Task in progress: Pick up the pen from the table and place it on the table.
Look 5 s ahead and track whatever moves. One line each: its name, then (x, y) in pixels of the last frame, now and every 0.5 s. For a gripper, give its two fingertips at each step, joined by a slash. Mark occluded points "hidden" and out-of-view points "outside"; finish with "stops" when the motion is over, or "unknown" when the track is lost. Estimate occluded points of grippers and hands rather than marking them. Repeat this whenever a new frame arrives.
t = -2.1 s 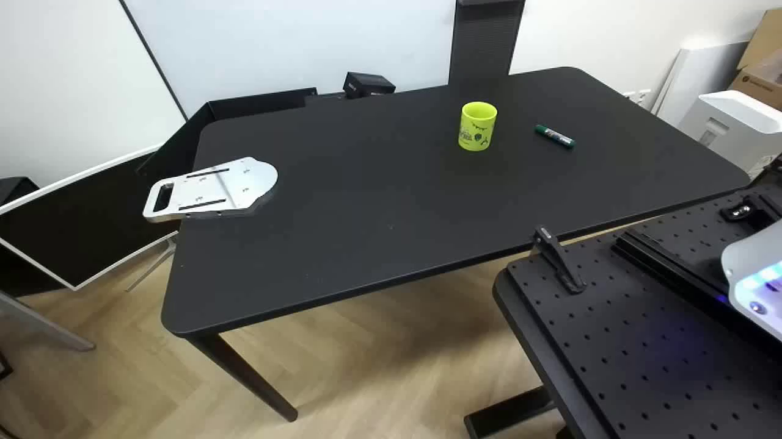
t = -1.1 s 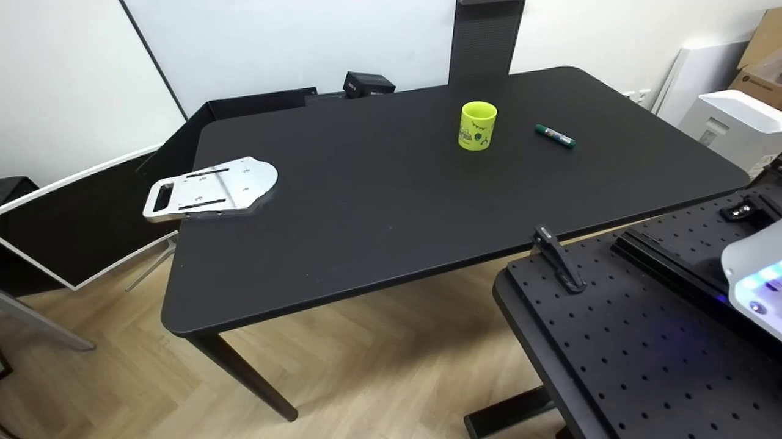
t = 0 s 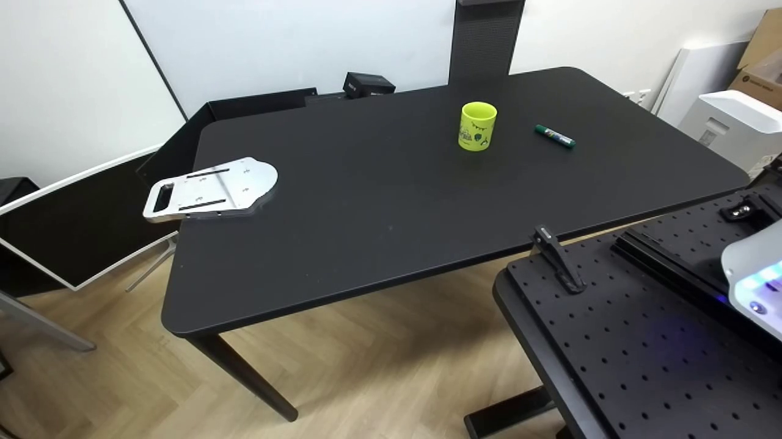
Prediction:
gripper: outside outside outside outside/(592, 2) outside/(591, 5) (608, 28)/(582, 36) (597, 58)/(574, 66) (593, 68)/(570, 76) (593, 70)/(570, 78) (584, 98)/(561, 108) (577, 114)/(555, 124)

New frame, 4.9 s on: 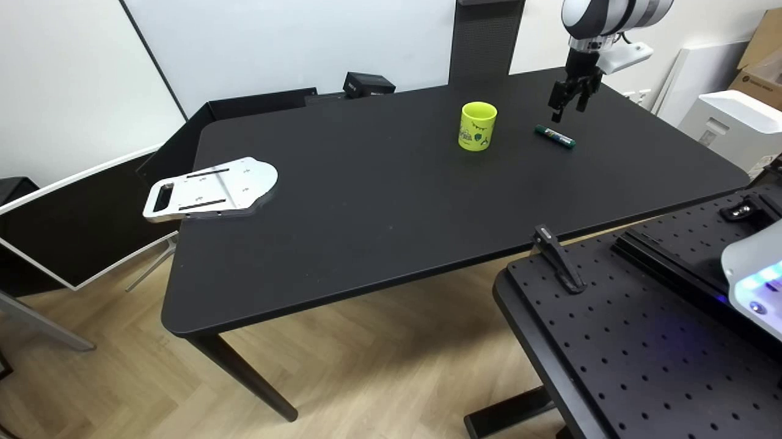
green marker pen: (555, 137) (555, 137) (555, 137) (561, 134) (569, 121) (560, 98) (534, 83) (516, 84) (501, 90) (487, 96) (482, 105)
gripper: (578, 111)/(556, 121) (575, 121)/(553, 131) (570, 129)/(551, 138) (564, 134)/(556, 138) (574, 126)/(568, 127) (563, 103)/(556, 102) (534, 90)/(526, 87) (508, 84)/(500, 80) (491, 90)/(484, 86) (486, 101)/(479, 97) (492, 116)/(479, 108)

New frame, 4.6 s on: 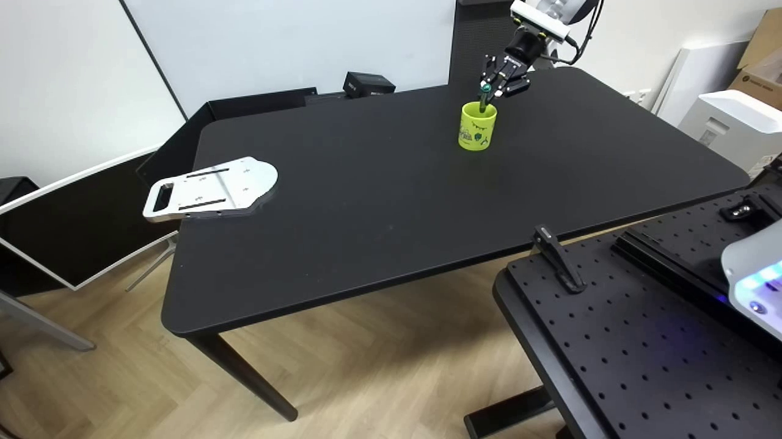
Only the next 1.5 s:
green marker pen: (484, 98) (482, 106) (480, 115) (478, 123)
gripper: (486, 105)/(480, 100) (493, 115)/(478, 105) (509, 88)/(478, 70) (518, 79)/(486, 67)

